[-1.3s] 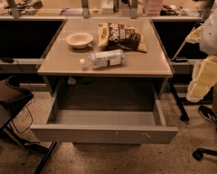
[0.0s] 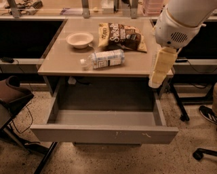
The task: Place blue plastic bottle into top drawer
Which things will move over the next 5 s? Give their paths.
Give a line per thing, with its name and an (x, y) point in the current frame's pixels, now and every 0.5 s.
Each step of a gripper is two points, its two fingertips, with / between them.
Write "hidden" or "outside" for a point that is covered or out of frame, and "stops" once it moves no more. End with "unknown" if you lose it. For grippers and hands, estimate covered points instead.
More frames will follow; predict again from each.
robot gripper: (154, 86)/(153, 32) (131, 77)/(131, 31) (112, 71)/(111, 32) (106, 71)/(104, 38) (108, 71)/(106, 39) (107, 70)/(106, 41) (107, 71)/(106, 43) (108, 74)/(106, 46) (106, 73)/(105, 50) (104, 71)/(104, 54) (108, 67)/(107, 52)

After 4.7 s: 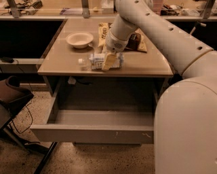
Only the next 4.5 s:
clear plastic bottle with blue label: (102, 61) (109, 59) (121, 59) (119, 72) (117, 85) (116, 94) (115, 102) (115, 109) (117, 111) (117, 111)
robot gripper: (104, 70)/(104, 55) (111, 68)/(111, 52) (121, 71)/(124, 51) (118, 83)/(122, 63) (115, 94)/(119, 75) (114, 103)/(119, 85) (113, 111)/(118, 95) (113, 117)/(118, 102) (115, 119)/(120, 104) (115, 119)/(120, 104)

